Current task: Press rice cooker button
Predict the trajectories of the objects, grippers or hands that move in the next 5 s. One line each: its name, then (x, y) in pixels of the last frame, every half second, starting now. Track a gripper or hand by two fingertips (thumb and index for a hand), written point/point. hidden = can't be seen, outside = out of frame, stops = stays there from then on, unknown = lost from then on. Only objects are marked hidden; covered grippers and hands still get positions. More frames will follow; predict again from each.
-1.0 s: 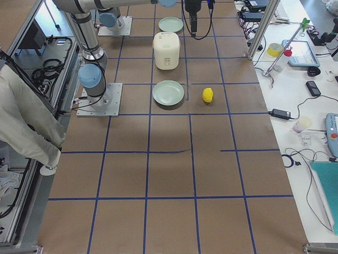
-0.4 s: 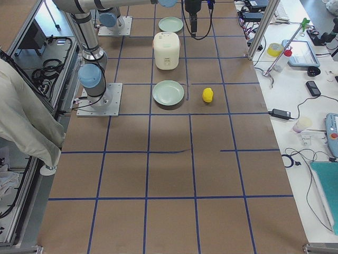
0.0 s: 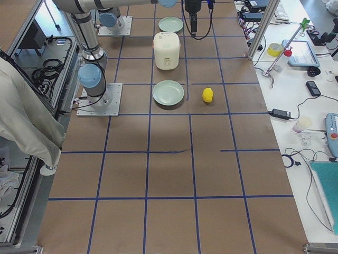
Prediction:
cream rice cooker lid: (166, 40) (166, 40) (166, 40) (166, 40) (166, 40) (166, 40) (166, 40) (166, 40) (166, 36) (166, 26) (167, 22)
black robot gripper: (194, 37)/(194, 36) (191, 38)/(191, 36) (188, 38)/(188, 37) (181, 40)/(181, 39) (174, 42)/(174, 41) (167, 44)/(167, 42) (167, 45)/(167, 44) (167, 46)/(167, 45) (171, 45)/(171, 44) (182, 40)/(182, 39) (190, 39)/(190, 38)
human hand: outside outside outside outside outside outside outside outside (35, 41)/(41, 45) (49, 23)/(56, 29) outside

